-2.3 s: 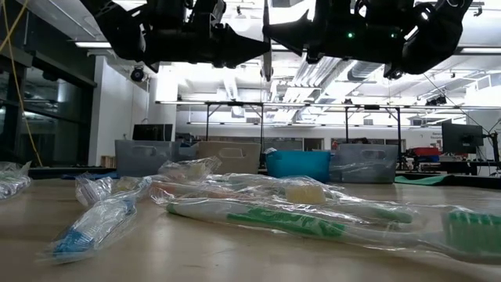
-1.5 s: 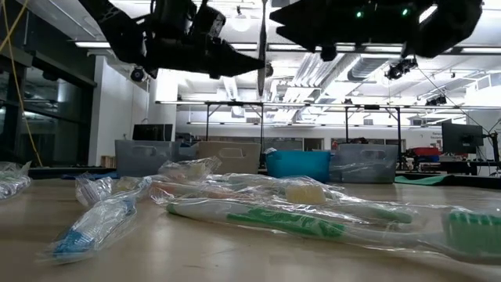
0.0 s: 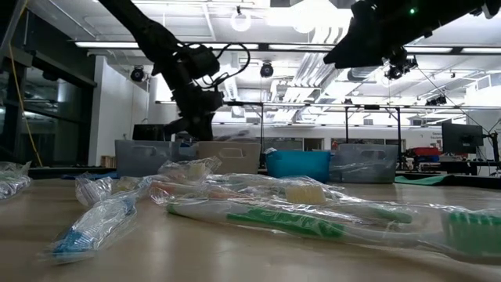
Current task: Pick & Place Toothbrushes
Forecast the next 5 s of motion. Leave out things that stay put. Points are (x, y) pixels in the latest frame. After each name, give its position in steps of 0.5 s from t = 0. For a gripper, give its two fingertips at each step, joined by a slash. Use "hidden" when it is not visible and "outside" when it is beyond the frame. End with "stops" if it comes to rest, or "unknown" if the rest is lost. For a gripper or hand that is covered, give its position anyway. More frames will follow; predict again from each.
robot's left gripper: (208, 143)/(207, 144) (209, 142)/(206, 145) (213, 133)/(206, 140) (217, 123)/(212, 128) (219, 117)/(215, 122) (220, 115)/(215, 119) (221, 117)/(213, 121) (219, 121)/(212, 125) (217, 127)/(213, 130) (223, 135)/(223, 139) (227, 158)/(228, 164)
robot's right gripper: (325, 61)/(335, 66) (325, 62)/(335, 67) (324, 63)/(334, 69) (325, 65)/(331, 75) (335, 72)/(338, 85) (356, 62)/(362, 72) (361, 82)/(367, 92) (368, 92)/(371, 105) (378, 109)/(379, 121) (376, 101)/(376, 114) (377, 101)/(376, 114)

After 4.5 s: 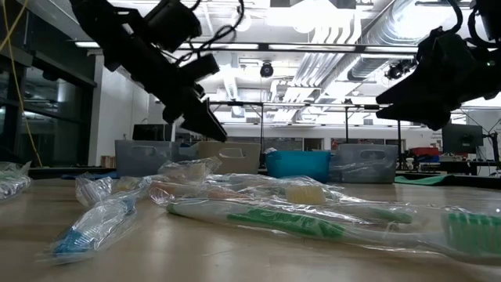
wrapped white toothbrush: (229, 183) (229, 183) (229, 183) (225, 183) (221, 183) (231, 157) (273, 98) (299, 53) (303, 46) (308, 51) (316, 59)
wrapped green and white toothbrush: (319, 201) (319, 201) (319, 201) (319, 201) (315, 200) (308, 198) stops
robot's left gripper: (223, 135)/(223, 139) (227, 158)/(228, 164) (224, 170)/(225, 177) (218, 176)/(219, 182) (214, 181)/(214, 183) (226, 160)/(226, 160) (276, 93)/(276, 93) (295, 51)/(295, 51) (295, 51)/(295, 51) (295, 51)/(296, 51) (270, 68)/(269, 75)
robot's right gripper: (376, 101)/(376, 114) (377, 101)/(376, 114) (378, 101)/(377, 115) (377, 101)/(377, 115) (377, 99)/(376, 114) (376, 71)/(372, 93) (371, 51)/(366, 71) (343, 33)/(342, 48) (315, 18)/(316, 31) (316, 17)/(316, 18) (324, 35)/(324, 36)

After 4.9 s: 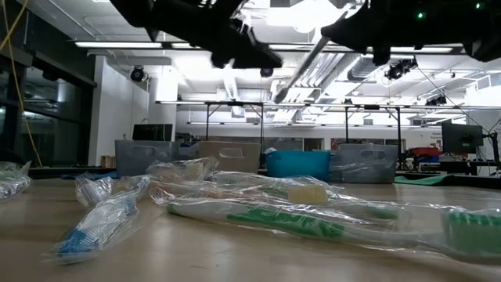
wrapped white toothbrush: (312, 55) (331, 74) (344, 110) (348, 130) (348, 131) (348, 132) (351, 149) (352, 153) (352, 153) (352, 153) (358, 152)
robot's left gripper: (276, 62)/(276, 68) (251, 93)/(252, 102) (241, 85)/(244, 91) (241, 81)/(244, 87) stops
robot's right gripper: (321, 32)/(321, 33) (338, 55)/(339, 55) (351, 88)/(352, 89) (356, 111)/(358, 112) (357, 118)/(358, 120) (346, 116)/(355, 123) (351, 102)/(365, 104) (346, 76)/(359, 75) (333, 101)/(335, 101) (347, 128)/(347, 128) (374, 134)/(374, 134)

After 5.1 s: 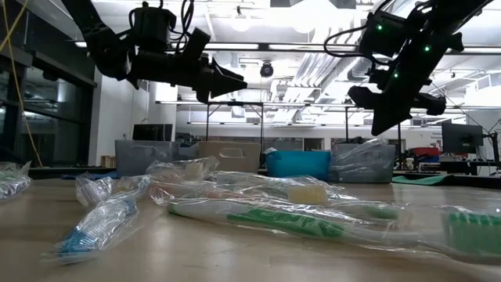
robot's left gripper: (241, 79)/(244, 85) (241, 80)/(244, 87) (241, 81)/(244, 86) (241, 81)/(244, 86) (244, 85)/(246, 90) (243, 88)/(245, 94) (242, 92)/(244, 98) (232, 76)/(231, 81) (227, 62)/(225, 67) stops
robot's right gripper: (374, 134)/(374, 134) (384, 137)/(384, 137) (384, 142)/(385, 142) (372, 136)/(372, 136) (374, 146)/(374, 146) (373, 138)/(373, 138) (358, 111)/(364, 118) (351, 90)/(356, 103) (330, 93)/(337, 107) (296, 142)/(309, 150) (282, 156)/(295, 158)

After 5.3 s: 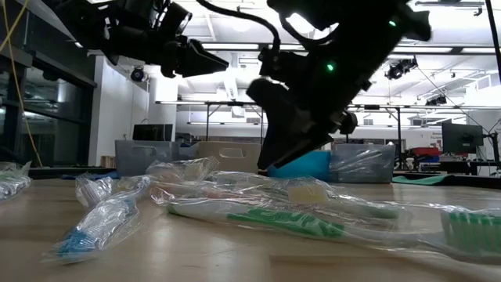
wrapped green and white toothbrush: (283, 190) (284, 190) (289, 189) (309, 180) (329, 141) (349, 101) (354, 126) (358, 146) (359, 155) stops
robot's right gripper: (265, 166)/(278, 165) (265, 171)/(278, 167) (261, 187)/(276, 182) (280, 188)/(282, 187) (320, 109)/(321, 109) (339, 105)/(339, 105) (342, 138)/(342, 138) (344, 154)/(344, 154) (343, 159)/(344, 159) (341, 156)/(346, 154) (337, 126)/(348, 130)

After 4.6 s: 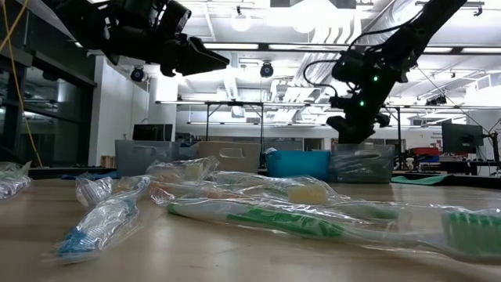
wrapped green and white toothbrush: (307, 198) (307, 198) (307, 198) (307, 198) (307, 198) (307, 198) (307, 198) (307, 199) (309, 194) (324, 161) (339, 129)
robot's left gripper: (227, 62)/(225, 66) (227, 64)/(224, 68) (227, 65)/(224, 69) (226, 68)/(223, 70) (226, 62)/(219, 63) (197, 43)/(189, 46) (191, 47)/(182, 51) stops
robot's right gripper: (340, 152)/(347, 150) (335, 121)/(345, 127) (329, 106)/(336, 114) (329, 76)/(335, 90) (298, 55)/(303, 79) (245, 57)/(259, 77) (257, 130)/(272, 133) (256, 171)/(274, 166) (265, 182)/(269, 181) (286, 98)/(286, 98) (335, 88)/(335, 88)

